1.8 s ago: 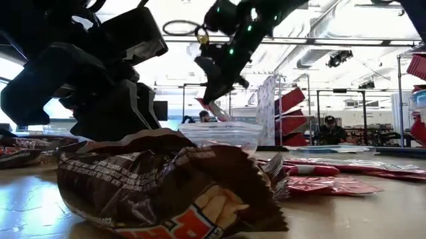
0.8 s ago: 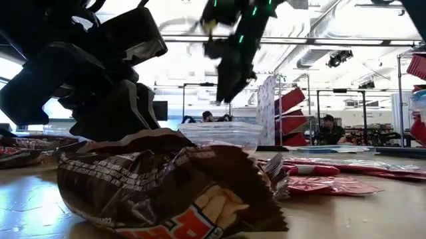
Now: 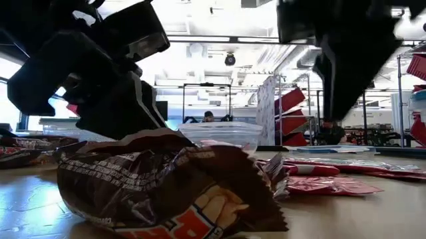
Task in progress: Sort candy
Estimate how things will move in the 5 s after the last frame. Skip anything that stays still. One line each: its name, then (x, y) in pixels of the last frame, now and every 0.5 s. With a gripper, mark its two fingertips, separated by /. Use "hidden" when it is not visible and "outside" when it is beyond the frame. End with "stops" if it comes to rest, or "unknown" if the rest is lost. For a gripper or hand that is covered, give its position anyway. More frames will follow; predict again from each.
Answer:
red candy packet: (339, 165) (339, 165) (329, 163) (273, 113) (233, 90) (220, 114) (220, 139) (220, 143) stops
red and white candy packet: (305, 171) (298, 170) (282, 166) (276, 164) stops
red candy packet: (391, 173) (391, 173) (376, 171) (363, 169) (358, 168) stops
left gripper: (172, 153)/(181, 151) (177, 152)/(186, 150) (180, 152)/(188, 150) (179, 152)/(187, 150) (178, 152)/(186, 150) (178, 152)/(186, 150) (178, 152)/(186, 150) (177, 152)/(185, 150) (178, 153)/(186, 151) (182, 153)/(189, 151) (185, 153)/(191, 151)
right gripper: (328, 121)/(335, 121) (317, 167)/(324, 166) (306, 165)/(313, 165) (264, 116)/(269, 116) (227, 93)/(231, 92) (217, 115)/(221, 115) (213, 128)/(221, 129) (240, 93)/(249, 96) (267, 94)/(277, 100) (269, 133)/(282, 138) (260, 159)/(275, 161)

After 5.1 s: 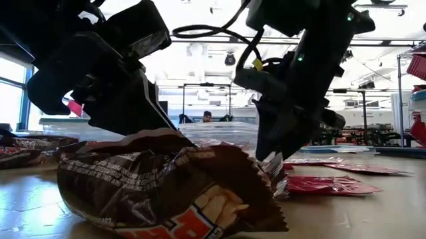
red and white candy packet: (274, 163) (274, 163) (284, 159) (245, 102) (223, 104) (224, 139) (226, 142) stops
red candy packet: (303, 161) (303, 161) (308, 159) (305, 159) (305, 159) (305, 159) (305, 159) (305, 159) (303, 159) (294, 157) (275, 144)
right gripper: (258, 161)/(274, 165) (256, 163)/(286, 163) (280, 161)/(286, 161) (239, 101)/(244, 101) (217, 106)/(222, 106) (216, 135)/(224, 135) (229, 90)/(236, 93) (267, 104)/(271, 105) (278, 142)/(284, 144) (273, 159)/(280, 161) (256, 145)/(261, 146)

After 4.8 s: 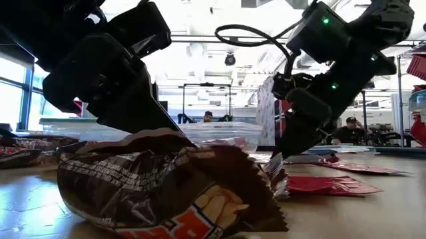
red candy packet: (292, 159) (249, 122) (223, 110) (223, 131) (223, 139) stops
red candy packet: (358, 168) (358, 168) (358, 168) (358, 168) (358, 168) (358, 168) (358, 168) (351, 167) (340, 163) (265, 124) (222, 115)
right gripper: (270, 159)/(276, 161) (234, 124)/(239, 124) (213, 108)/(219, 109) (210, 114)/(220, 119) (224, 115)/(240, 124) (270, 129)/(295, 134) (316, 142)/(350, 145) (315, 157)/(337, 156) (313, 165)/(320, 164) (250, 121)/(255, 121) (214, 111)/(220, 111)

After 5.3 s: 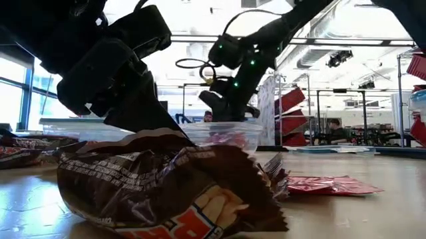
brown peanut candy packet: (170, 191) (170, 191) (167, 189) (163, 187) stops
left gripper: (196, 153)/(200, 151) (182, 163)/(190, 159) (159, 171)/(177, 165) (190, 166)/(208, 161) (214, 161)/(230, 159) (210, 163)/(224, 160) (205, 165)/(217, 161) (204, 161)/(214, 157) (204, 153)/(213, 150) (205, 145)/(213, 142) (208, 123)/(214, 121)
right gripper: (218, 134)/(224, 134) (202, 103)/(213, 106) (218, 89)/(230, 96) (240, 91)/(250, 100) (254, 96)/(264, 105) (255, 99)/(266, 109) (256, 102)/(267, 112) (254, 110)/(266, 119) (249, 122)/(262, 131) (244, 135)/(258, 142) (231, 132)/(247, 140)

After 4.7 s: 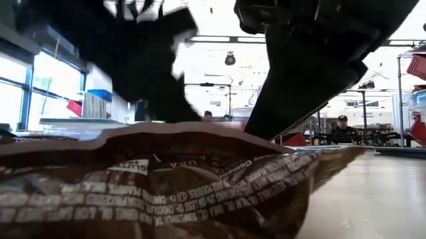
left gripper: (206, 142)/(212, 139) (210, 111)/(215, 108) (212, 95)/(216, 93) (208, 125)/(214, 123) (204, 132)/(218, 129) (202, 114)/(218, 111) (175, 111)/(185, 108) (145, 119)/(151, 118) (139, 123)/(146, 121) stops
right gripper: (242, 139)/(257, 146) (223, 128)/(240, 135) (207, 118)/(226, 127) (206, 119)/(225, 127) (205, 119)/(224, 127) (203, 121)/(220, 128) (209, 126)/(222, 130) (218, 137)/(228, 139) (220, 154)/(234, 157) (223, 161)/(233, 163) (221, 143)/(227, 144)

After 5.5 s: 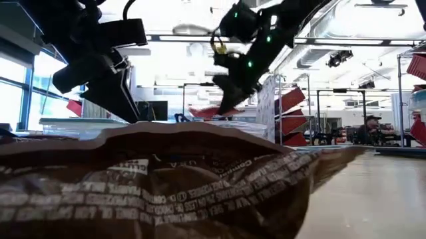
clear lid with blue rim: (328, 149) (328, 149) (328, 149) (328, 149) (328, 149) (328, 149) (328, 149) (330, 148) (322, 148) (304, 131) (275, 119)
left gripper: (134, 124)/(141, 122) (136, 124)/(142, 122) (140, 123)/(146, 121) (145, 121)/(151, 119) (150, 119)/(155, 118) (150, 119)/(155, 118) (150, 119)/(155, 118) (150, 119)/(155, 118) (148, 119)/(154, 118) (151, 126)/(157, 123) (136, 143)/(153, 140)
right gripper: (218, 114)/(222, 114) (220, 131)/(226, 131) (244, 130)/(250, 131) (274, 124)/(279, 126) (296, 123)/(301, 126) (285, 143)/(293, 147) (284, 147)/(291, 151) (285, 147)/(291, 152) (285, 140)/(291, 146) (275, 108)/(281, 112) (256, 87)/(261, 91)

